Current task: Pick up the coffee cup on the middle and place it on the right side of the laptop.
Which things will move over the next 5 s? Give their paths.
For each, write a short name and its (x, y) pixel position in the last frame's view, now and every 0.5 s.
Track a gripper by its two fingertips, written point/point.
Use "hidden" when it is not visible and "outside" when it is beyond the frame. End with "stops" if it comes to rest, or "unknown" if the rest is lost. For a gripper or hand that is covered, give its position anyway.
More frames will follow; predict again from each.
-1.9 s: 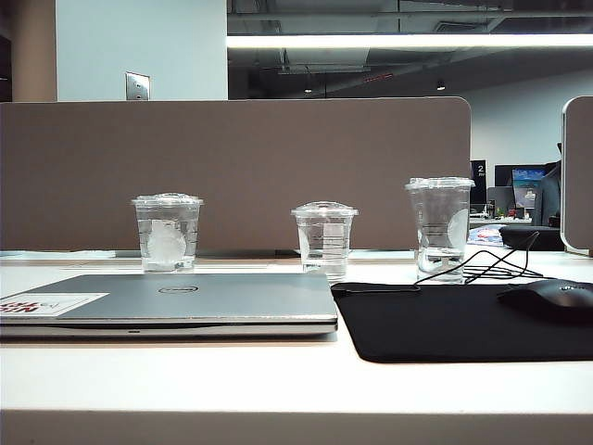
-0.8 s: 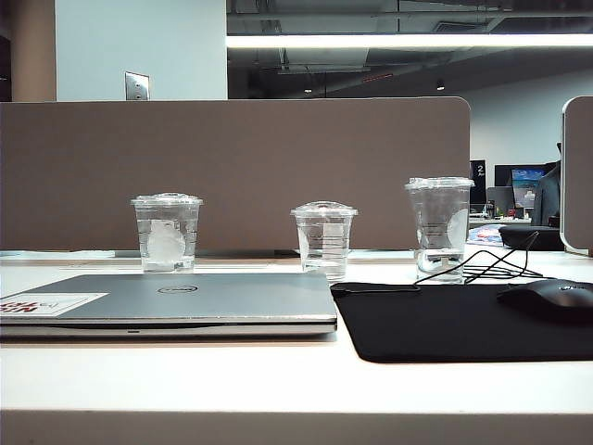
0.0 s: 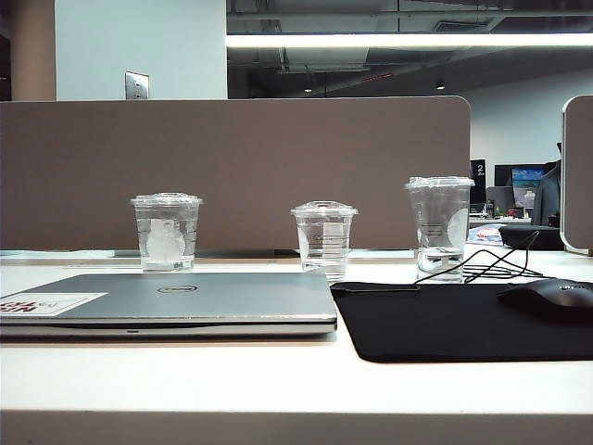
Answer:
small clear lidded plastic cup: (323, 241) (323, 241) (323, 241) (323, 241) (323, 241) (316, 240) (315, 240) (317, 242) (314, 220) (337, 194) (375, 209)
robot's right gripper: outside (459, 118)/(493, 140) (351, 208)/(394, 224) (325, 251)/(367, 256) (312, 250)/(351, 254) (295, 256)/(335, 260) (298, 258)/(338, 261) (305, 256)/(332, 258) (302, 238)/(326, 241) (318, 196)/(344, 202) (367, 208)/(398, 214)

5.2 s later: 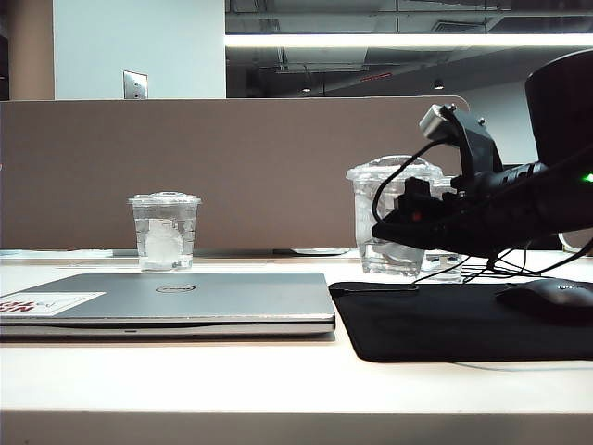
small clear lidded plastic cup: (393, 215) (389, 241) (382, 252) stops
robot's left gripper: outside outside outside outside (13, 199)/(13, 199) outside outside outside stops
robot's right gripper: (377, 233)/(409, 240) (375, 267)/(407, 273) (361, 272)/(410, 282) (392, 239)/(447, 257) (462, 187)/(477, 198) (478, 63)/(478, 64) (545, 33)/(546, 34) outside outside outside outside

